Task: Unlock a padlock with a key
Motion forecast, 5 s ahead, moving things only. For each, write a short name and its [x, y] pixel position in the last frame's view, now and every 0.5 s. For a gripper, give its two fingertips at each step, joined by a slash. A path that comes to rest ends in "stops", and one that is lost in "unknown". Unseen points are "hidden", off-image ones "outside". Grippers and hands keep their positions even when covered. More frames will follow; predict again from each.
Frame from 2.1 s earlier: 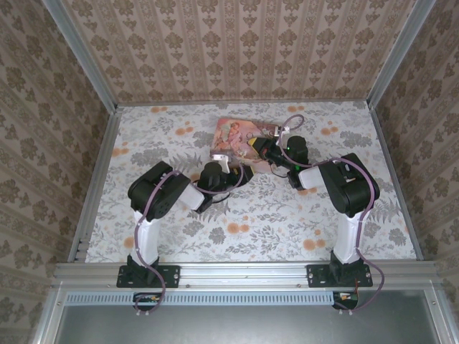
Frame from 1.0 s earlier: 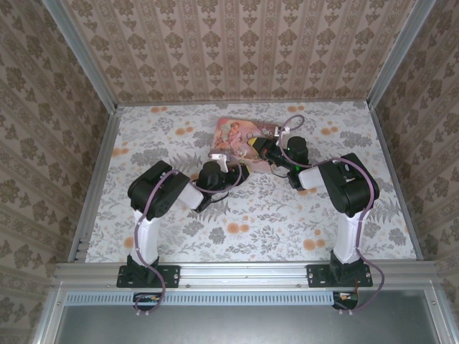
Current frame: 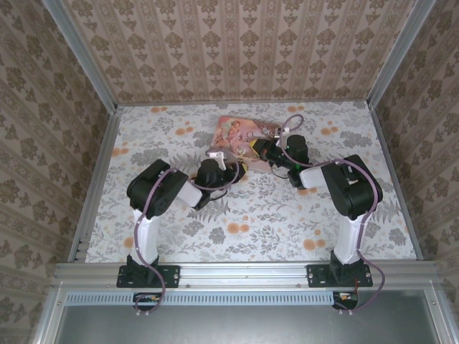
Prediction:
pink illustrated box: [244, 143] [236, 146] [232, 149] [229, 147] [232, 148] [233, 147] [234, 145] [235, 146] [237, 147] [239, 148] [240, 149]
robot's left gripper: [245, 165]/[246, 165] [231, 165]/[231, 165] [229, 172]/[230, 172] [229, 170]/[230, 170] [234, 171]/[234, 170] [234, 170]/[235, 169] [235, 168]/[235, 168] [236, 169]/[236, 169] [237, 171]/[238, 171] stops
robot's right gripper: [250, 142]/[250, 142] [248, 159]/[248, 159] [242, 181]/[242, 181] [246, 164]/[247, 165] [250, 173]/[250, 173] [246, 183]/[246, 183] stops

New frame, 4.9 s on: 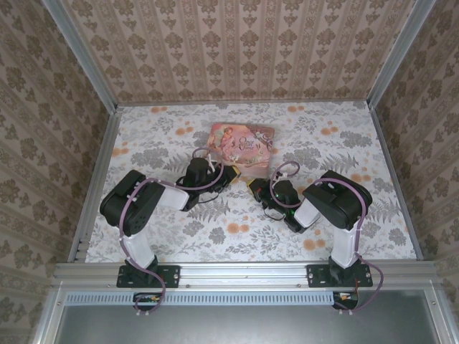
robot's right gripper: [248, 182]/[248, 182] [246, 179]/[246, 179] [245, 178]/[245, 179] [244, 178]/[245, 178] [244, 177]/[244, 178] [244, 176]/[244, 176] [244, 173]/[244, 173] [245, 170]/[245, 170] [243, 172]/[243, 172] [245, 168]/[245, 169] [246, 166]/[246, 167]

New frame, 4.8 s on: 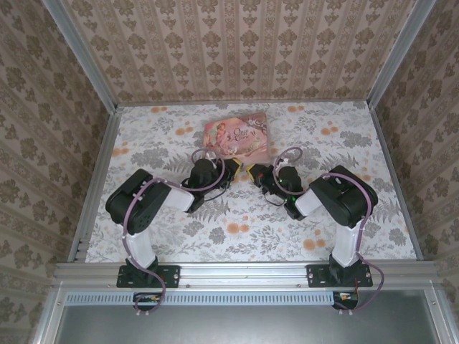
pink illustrated box: [237, 141] [235, 141] [233, 139] [230, 137] [228, 135] [227, 136] [225, 138] [227, 139] [231, 145] [236, 150] [238, 154]
small silver keys: [242, 168] [241, 168] [240, 166] [238, 163] [237, 161] [237, 162] [236, 164] [237, 167] [239, 175] [239, 181] hidden
robot's left gripper: [241, 164]/[242, 163] [240, 164]/[241, 164] [238, 162]/[239, 162] [236, 159]/[237, 158] [235, 158]/[236, 158] [235, 159]/[236, 158] [235, 161]/[235, 161] [235, 160]/[235, 159] [237, 169]/[237, 168] [237, 176]/[237, 175] [236, 178]/[236, 178]
robot's right gripper: [246, 166]/[246, 167] [245, 167]/[245, 167] [243, 164]/[243, 165] [240, 160]/[241, 160] [239, 158]/[239, 159] [238, 157]/[238, 158] [235, 161]/[235, 161] [234, 158]/[235, 160] [237, 160]/[238, 172] [241, 180]/[246, 190] [238, 187]/[249, 187]

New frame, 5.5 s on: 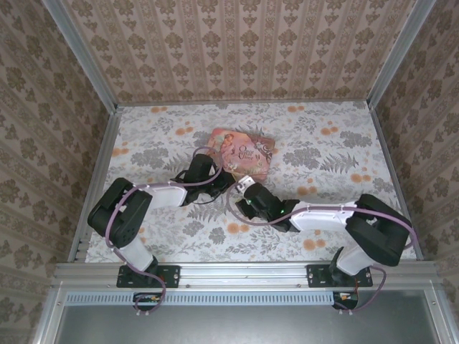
robot's right gripper: [238, 199]/[247, 193] [238, 195]/[245, 190] [239, 187]/[244, 184] [241, 185]/[241, 185] [241, 182]/[241, 181] [239, 184]/[245, 182] [244, 186]/[251, 183] [238, 190]/[247, 183] [238, 187]/[244, 182] [239, 183]/[240, 182] [238, 182]/[238, 182]

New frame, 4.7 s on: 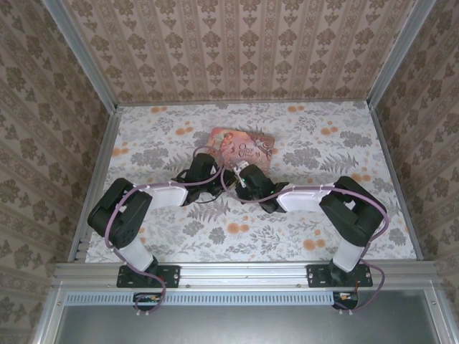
pink illustrated box: [240, 155] [239, 153] [238, 151] [237, 149] [235, 147] stops
robot's left gripper: [237, 178]/[237, 178] [237, 177]/[237, 176] [238, 177]/[238, 176] [237, 180]/[239, 178] [235, 186]/[241, 180] [211, 177]/[223, 166] [200, 170]/[213, 157] [201, 169]/[214, 157] [201, 170]/[214, 158] [198, 168]/[213, 158] [199, 155]/[221, 153]
robot's right gripper: [239, 183]/[239, 182] [237, 183]/[242, 181] [241, 181]/[249, 181] [243, 176]/[251, 178] [244, 165]/[251, 168] [246, 166]/[254, 168] [239, 176]/[247, 176] [234, 173]/[242, 172] [236, 171]/[239, 171] [238, 171]/[239, 171] [241, 172]/[241, 172]

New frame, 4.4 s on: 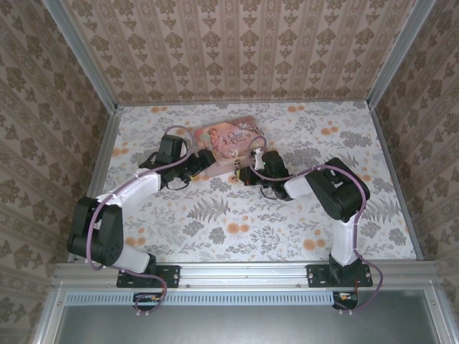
pink illustrated box: [230, 145] [233, 146] [235, 146] [238, 146] [240, 144] [241, 141] [242, 139] [242, 138] [241, 138] [241, 141] [240, 142]
small teal padlock: [238, 171] [242, 170] [245, 169] [249, 168] [252, 163] [256, 158] [258, 155] [265, 149] [273, 150] [252, 184] [237, 207]
small silver keys: [237, 178] [239, 178] [241, 177] [243, 176] [248, 171] [252, 166] [254, 162] [260, 156] [268, 156] [248, 191] [237, 215]
robot's left gripper: [199, 170]/[214, 158] [198, 156]/[218, 152] [199, 156]/[221, 157] [203, 155]/[225, 157] [207, 154]/[228, 156] [211, 152]/[232, 154] [213, 151]/[234, 152] [215, 150]/[235, 151] [214, 150]/[235, 151] [208, 155]/[232, 155] [197, 144]/[221, 141]
robot's right gripper: [238, 171]/[238, 171] [241, 172]/[241, 172] [243, 171]/[244, 171] [248, 168]/[248, 168] [251, 165]/[251, 165] [255, 158]/[256, 159] [258, 156]/[259, 156] [269, 145]/[269, 145] [274, 149]/[275, 149] [250, 184]/[251, 185] [236, 211]/[237, 211]

